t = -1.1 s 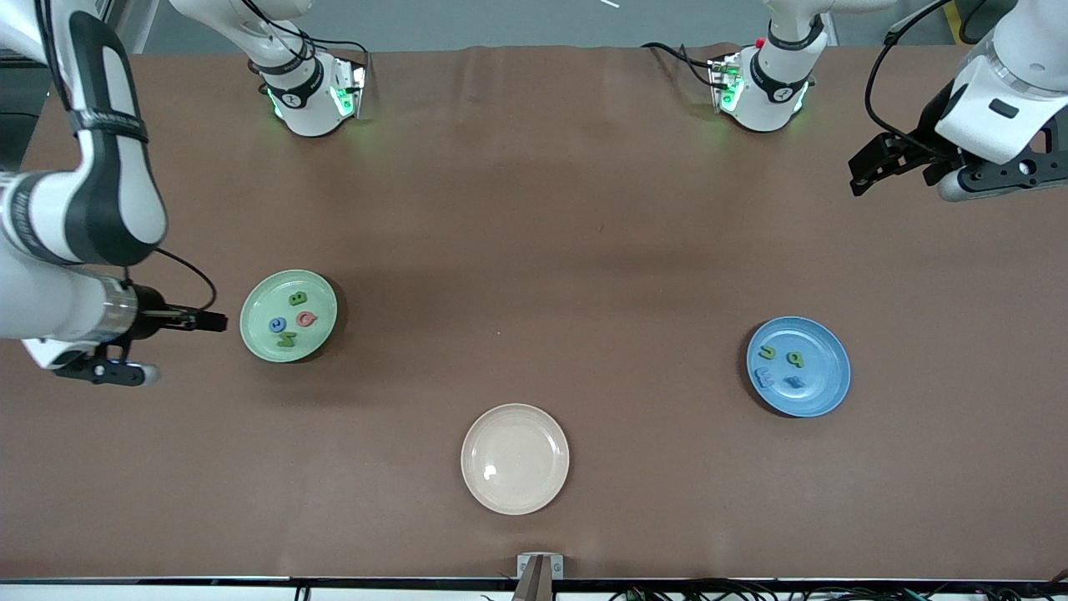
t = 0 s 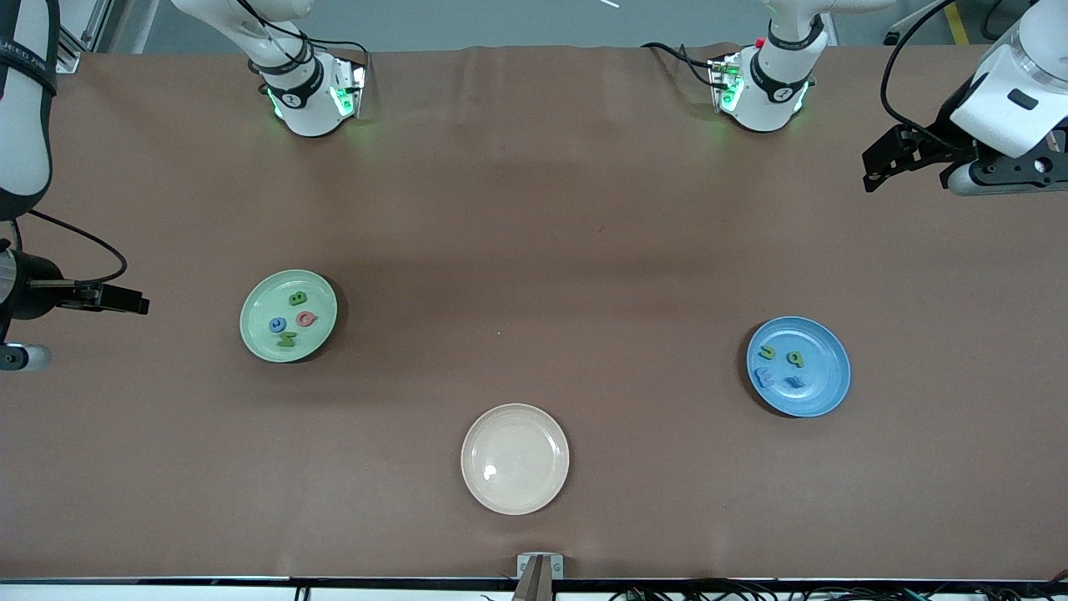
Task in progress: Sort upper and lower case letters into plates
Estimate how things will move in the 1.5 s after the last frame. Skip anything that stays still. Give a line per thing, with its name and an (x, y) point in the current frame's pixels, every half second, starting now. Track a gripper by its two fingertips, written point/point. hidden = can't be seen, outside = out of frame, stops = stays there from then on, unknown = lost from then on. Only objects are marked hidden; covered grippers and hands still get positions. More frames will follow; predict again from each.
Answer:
robot's right gripper: (86, 304)/(146, 308) (98, 291)/(159, 294) (101, 264)/(163, 264) (83, 230)/(147, 232)

